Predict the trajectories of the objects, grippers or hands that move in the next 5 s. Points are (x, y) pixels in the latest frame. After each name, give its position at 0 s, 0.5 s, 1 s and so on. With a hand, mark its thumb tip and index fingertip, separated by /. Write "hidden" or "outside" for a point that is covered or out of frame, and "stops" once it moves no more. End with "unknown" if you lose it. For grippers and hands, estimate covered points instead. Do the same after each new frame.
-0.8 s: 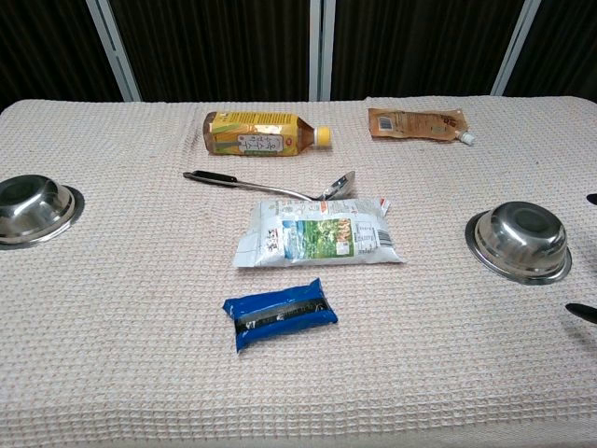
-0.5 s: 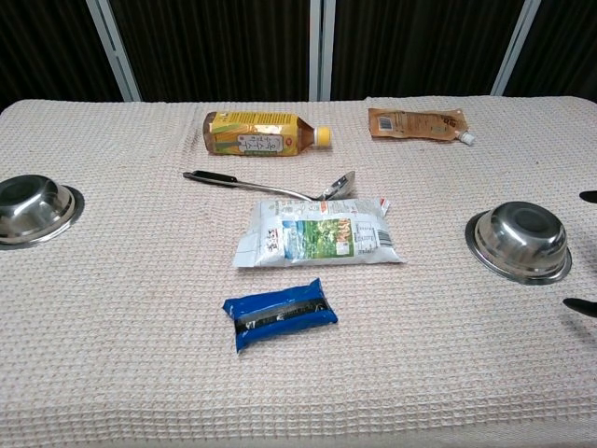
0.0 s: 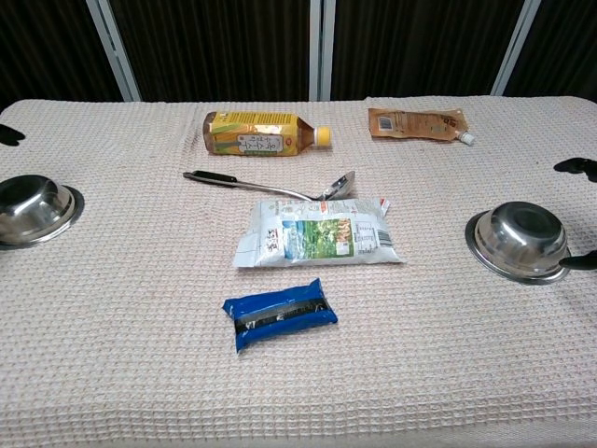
stainless steel bowl: (32, 212) (34, 217) (36, 213) (49, 133) (105, 56) (141, 10) (151, 7) (105, 26) (6, 104) (19, 187) (47, 210)
stainless steel bowl: (519, 243) (519, 243) (519, 234) (521, 167) (381, 77) (265, 26) (212, 20) (257, 18) (396, 81) (515, 188) (531, 233)
left hand: (0, 207)/(19, 145) (16, 227)/(47, 171) (29, 235)/(70, 185) (45, 158)/(71, 95) (95, 62)/(111, 36) (127, 5)/(139, 0) (131, 3)/(148, 0) (92, 34)/(103, 7) (13, 96)/(9, 19) (24, 234)/(59, 173) outside
right hand: (559, 263)/(554, 168) (536, 268)/(525, 180) (518, 262)/(504, 183) (511, 190)/(515, 126) (368, 110)/(388, 47) (250, 67)/(279, 1) (194, 61)/(223, 1) (240, 45)/(270, 0) (389, 94)/(411, 34) (510, 214)/(517, 133) (557, 245)/(570, 143)

